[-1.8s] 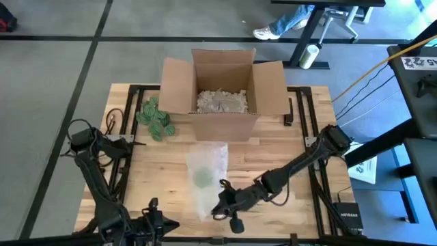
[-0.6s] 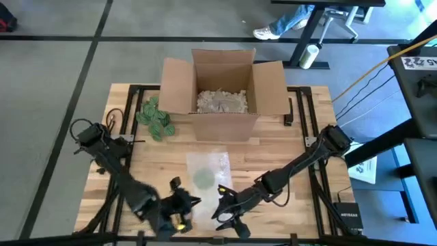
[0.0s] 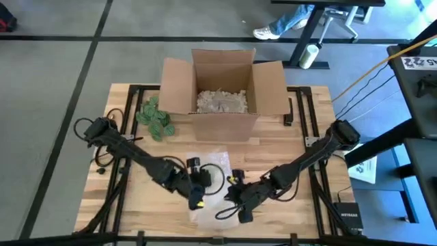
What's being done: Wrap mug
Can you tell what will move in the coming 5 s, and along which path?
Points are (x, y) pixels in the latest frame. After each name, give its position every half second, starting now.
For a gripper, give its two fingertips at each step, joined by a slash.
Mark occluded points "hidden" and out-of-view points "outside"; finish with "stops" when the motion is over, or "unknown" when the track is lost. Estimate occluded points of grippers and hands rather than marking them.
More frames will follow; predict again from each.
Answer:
bubble wrap sheet: (212, 190) (215, 190) (217, 189) (220, 185) (221, 187) (222, 186) (221, 186) (221, 187) stops
left gripper: (210, 179)/(209, 182) (215, 173)/(213, 176) (219, 167)/(218, 170) (221, 169)/(219, 172) (219, 175)/(218, 178) (219, 176)/(218, 179) (219, 177)/(218, 180) (219, 178)/(218, 180) (218, 179)/(217, 182) (215, 177)/(215, 182) (212, 174)/(212, 181)
right gripper: (224, 197)/(227, 200) (229, 187)/(231, 190) (234, 177)/(235, 180) (238, 176)/(238, 183) (243, 174)/(238, 195) (259, 190)/(259, 194) (249, 184)/(250, 195) (241, 184)/(244, 195) stops

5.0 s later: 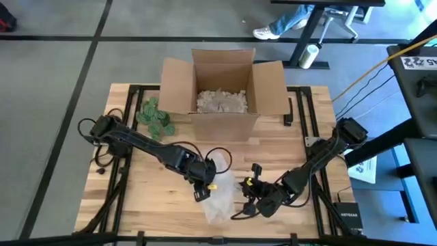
green mug: hidden hidden (203, 178) (202, 178) (201, 178) hidden hidden hidden hidden hidden (192, 166)
bubble wrap sheet: (218, 187) (214, 185) (211, 184) (208, 184) (206, 183) (206, 182) (207, 182) (206, 177) (202, 172) (199, 169) (196, 166)
left gripper: (212, 174)/(212, 181) (205, 177)/(205, 185) (199, 180)/(199, 188) (197, 182)/(196, 190) (195, 184)/(194, 191) (198, 184)/(198, 189) (207, 183)/(207, 186) (208, 182)/(208, 185) (206, 181)/(206, 184) (203, 179)/(203, 182) (199, 179)/(200, 182)
right gripper: (238, 183)/(242, 194) (231, 182)/(234, 192) (224, 177)/(226, 189) (214, 166)/(215, 184) (202, 160)/(205, 181) (195, 160)/(199, 181) (195, 162)/(200, 182) (199, 166)/(203, 183) (204, 166)/(206, 182) (207, 164)/(210, 181) (211, 162)/(213, 180)

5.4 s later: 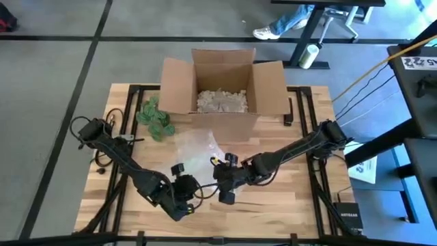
bubble wrap sheet: (195, 165) (198, 165) (200, 165) (201, 165) (201, 165) (201, 166) (200, 169) (200, 177) (202, 181) (206, 181) (208, 182)
left gripper: (195, 180)/(197, 184) (188, 180)/(192, 187) (181, 186)/(183, 191) (180, 187)/(184, 193) (182, 174)/(187, 180) (181, 175)/(185, 179) (182, 172)/(184, 175) (185, 168)/(186, 171) (189, 169)/(190, 172) (195, 167)/(195, 170) (195, 167)/(195, 172)
right gripper: (212, 162)/(214, 180) (225, 156)/(227, 176) (249, 169)/(252, 189) (272, 180)/(267, 189) (274, 184)/(268, 193) (274, 184)/(268, 193) (273, 184)/(268, 193) stops

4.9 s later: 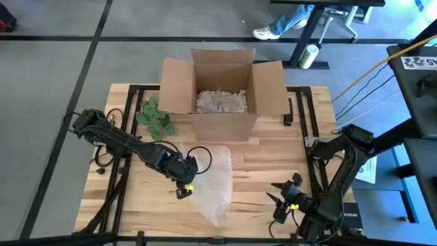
green mug: (193, 171) (194, 174) (196, 178) stops
left gripper: (195, 167)/(195, 172) (198, 167)/(198, 174) (201, 166)/(201, 176) (192, 178)/(192, 186) (183, 184)/(184, 189) (174, 185)/(175, 190) (171, 186)/(172, 191) (170, 188)/(171, 193) stops
right gripper: (270, 184)/(266, 193) (269, 183)/(265, 192) (268, 182)/(264, 191) (251, 182)/(247, 192) (239, 180)/(236, 192) (229, 178)/(227, 191) (224, 178)/(223, 191) (222, 180)/(222, 192) (221, 181)/(221, 191) (218, 175)/(219, 185) (216, 175)/(218, 182)

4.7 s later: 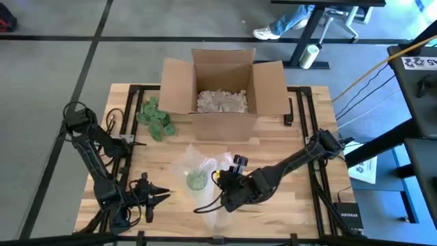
bubble wrap sheet: (206, 184) (206, 184) (206, 184) (206, 185) (204, 185) (203, 184) (202, 183) (200, 184) (198, 191) stops
left gripper: (170, 190)/(171, 195) (170, 190)/(171, 195) (170, 190)/(171, 195) (170, 190)/(171, 195) (171, 191)/(171, 195) (171, 191)/(171, 196) (171, 192)/(171, 196) (171, 192)/(172, 197) (172, 192)/(172, 197) (176, 190)/(177, 195) (189, 188)/(190, 193)
right gripper: (216, 174)/(218, 183) (216, 175)/(218, 181) (218, 175)/(219, 179) (218, 175)/(219, 179) (219, 170)/(220, 174) (217, 173)/(218, 176) (214, 178)/(215, 181) (208, 186)/(209, 189) (194, 202)/(194, 204) (195, 198)/(196, 201) (191, 207)/(192, 210)

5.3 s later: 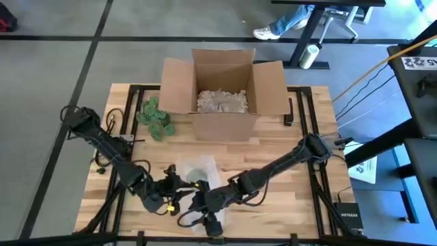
left gripper: (194, 185)/(194, 191) (195, 184)/(195, 190) (195, 185)/(195, 191) (190, 181)/(191, 186) (189, 171)/(190, 176) (195, 163)/(195, 168) (202, 166)/(201, 170) (206, 173)/(205, 176) (208, 180)/(206, 182) (209, 184)/(207, 186) (210, 184)/(208, 187)
right gripper: (189, 208)/(190, 211) (184, 213)/(188, 226) (201, 191)/(202, 200) (214, 192)/(216, 204) (224, 176)/(225, 189) (235, 147)/(232, 161) (246, 137)/(237, 155) (250, 148)/(239, 167) (250, 166)/(240, 182) (249, 181)/(240, 194) (244, 189)/(238, 200)

